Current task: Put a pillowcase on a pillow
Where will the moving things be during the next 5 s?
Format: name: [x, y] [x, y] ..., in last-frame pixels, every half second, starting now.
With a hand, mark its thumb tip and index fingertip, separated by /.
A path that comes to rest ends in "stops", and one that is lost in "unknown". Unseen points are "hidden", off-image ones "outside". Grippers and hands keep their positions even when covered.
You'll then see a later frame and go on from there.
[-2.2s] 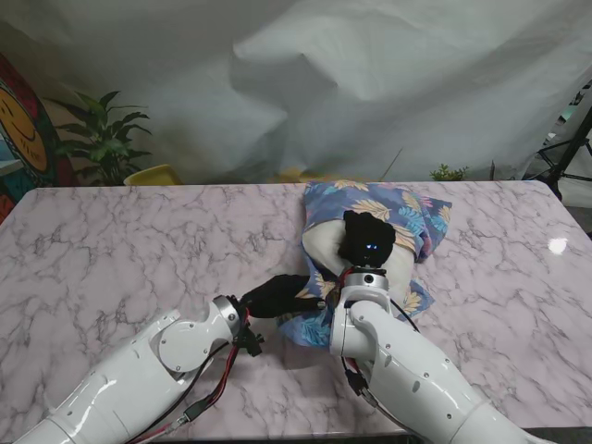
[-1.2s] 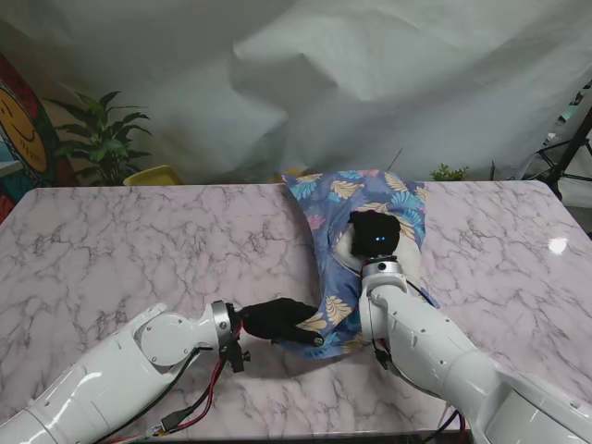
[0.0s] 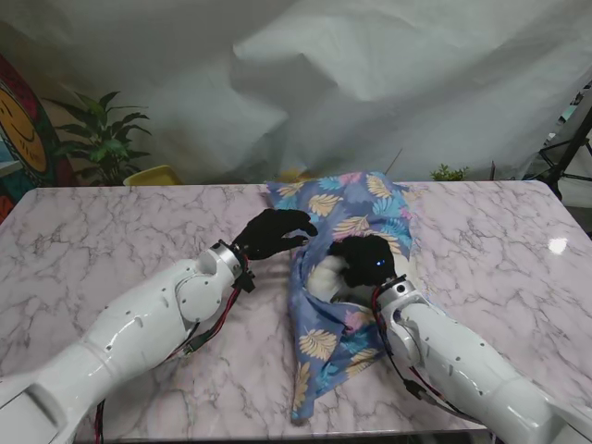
blue leaf-patterned pillowcase: [350, 274] [339, 277] [331, 279] [326, 281] [318, 287] [306, 294] [296, 294] stops
white pillow: [352, 250] [341, 256] [333, 259] [326, 261] [316, 268] [304, 275] [296, 279] [296, 279] [297, 280] [299, 280] [294, 280]
left robot hand: [306, 241]/[315, 233] [315, 265]/[328, 250] [316, 282]/[333, 263] [319, 279]/[333, 259] [306, 282]/[317, 259] [304, 294]/[316, 269] [312, 291]/[325, 267] [327, 311]/[357, 265] [324, 316]/[356, 282] [324, 306]/[348, 290] [323, 305]/[333, 285]
right robot hand: [345, 277]/[331, 249] [344, 284]/[331, 260] [340, 287]/[327, 264] [341, 292]/[327, 250] [375, 302]/[378, 286] [364, 292]/[369, 281] [363, 284]/[368, 273] [366, 282]/[372, 272] [382, 288]/[388, 276] [378, 328]/[372, 305] [355, 339]/[351, 312]

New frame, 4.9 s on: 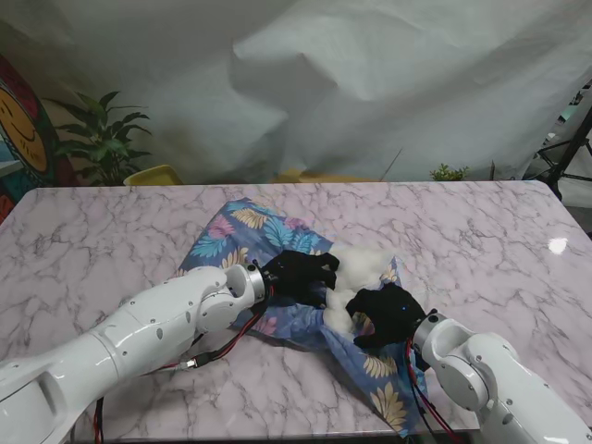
right robot hand: [357, 341]/[351, 312] [343, 324]/[352, 314] [338, 322]/[352, 318] [342, 314]/[362, 311] [346, 317]/[364, 306] [340, 322]/[352, 306] [339, 316]/[344, 304] [347, 314]/[355, 302] [348, 290]/[359, 279] [331, 271]/[341, 260] [325, 274]/[328, 261]

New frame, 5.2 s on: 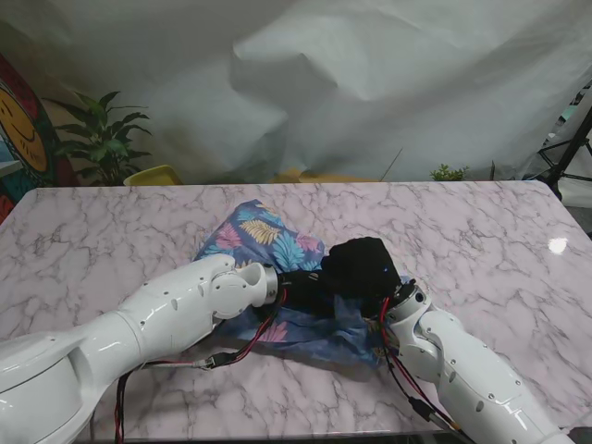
left robot hand: [331, 314]/[344, 293] [328, 300]/[339, 276] [334, 253]/[345, 230] [338, 268]/[352, 246] [343, 284]/[359, 263] [337, 301]/[359, 283] [335, 307]/[353, 286] [336, 299]/[353, 276] [334, 274]/[348, 256] [330, 244]/[341, 232] [304, 256]/[324, 238]
right robot hand: [323, 276]/[324, 262] [323, 272]/[333, 260] [327, 273]/[339, 262] [337, 269]/[349, 258] [347, 265]/[359, 253] [351, 258]/[362, 248] [331, 267]/[339, 255] [333, 289]/[344, 266] [341, 287]/[349, 265] [348, 277]/[350, 259] [334, 280]/[334, 262]

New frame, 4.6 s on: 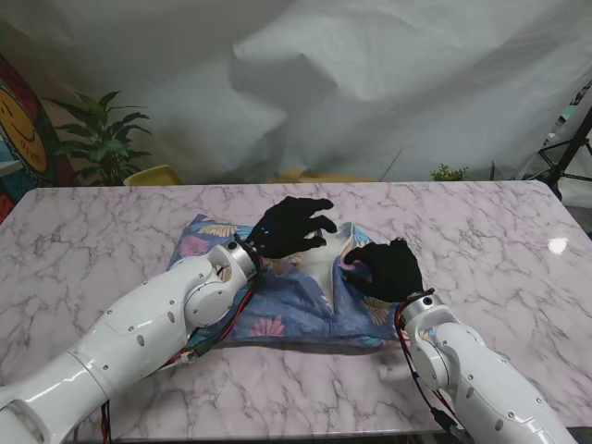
blue leaf-patterned pillowcase: [282, 288] [282, 288] [281, 292] [281, 297] [279, 297] [278, 298] [276, 299] stops
white pillow: [282, 285] [282, 285] [281, 290] [281, 294] [279, 294] [278, 295] [277, 297] [276, 297] [275, 295] [274, 294] hidden
left robot hand: [325, 242]/[335, 230] [296, 261]/[320, 241] [279, 281]/[314, 253] [290, 275]/[301, 265] [301, 264]/[308, 251] [303, 275]/[313, 261] [294, 293]/[316, 270] [291, 302]/[314, 284] [290, 287]/[302, 275] [302, 265]/[307, 252] [317, 272]/[324, 259]
right robot hand: [344, 276]/[346, 260] [330, 281]/[329, 263] [320, 284]/[319, 265] [344, 260]/[351, 243] [333, 273]/[338, 257] [321, 286]/[323, 268] [320, 291]/[322, 273] [326, 290]/[327, 274] [329, 289]/[329, 272] [328, 289]/[328, 271] [325, 300]/[327, 277]

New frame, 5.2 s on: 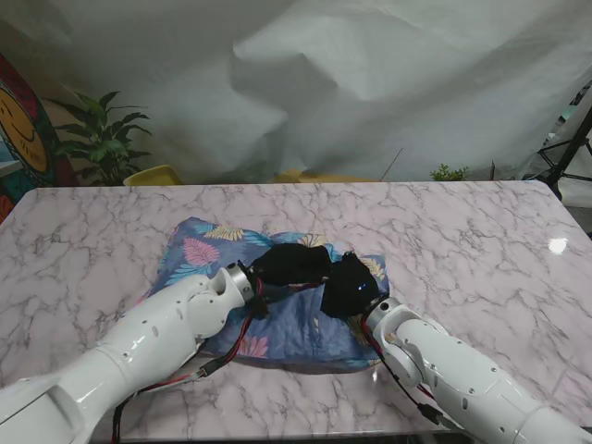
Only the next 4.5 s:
left robot hand: [322, 280]/[330, 267] [304, 281]/[316, 266] [288, 281]/[302, 265] [280, 265]/[296, 238] [275, 262]/[285, 230] [273, 255]/[277, 220] [246, 260]/[242, 225] [228, 269]/[223, 235] [213, 270]/[205, 238] [216, 269]/[209, 236]
right robot hand: [324, 307]/[327, 280] [330, 285]/[333, 265] [336, 265]/[339, 250] [327, 276]/[327, 262] [307, 287]/[303, 273] [332, 258]/[336, 239] [361, 243]/[378, 211] [374, 247]/[390, 216] [376, 250]/[392, 220] [377, 250]/[394, 221]

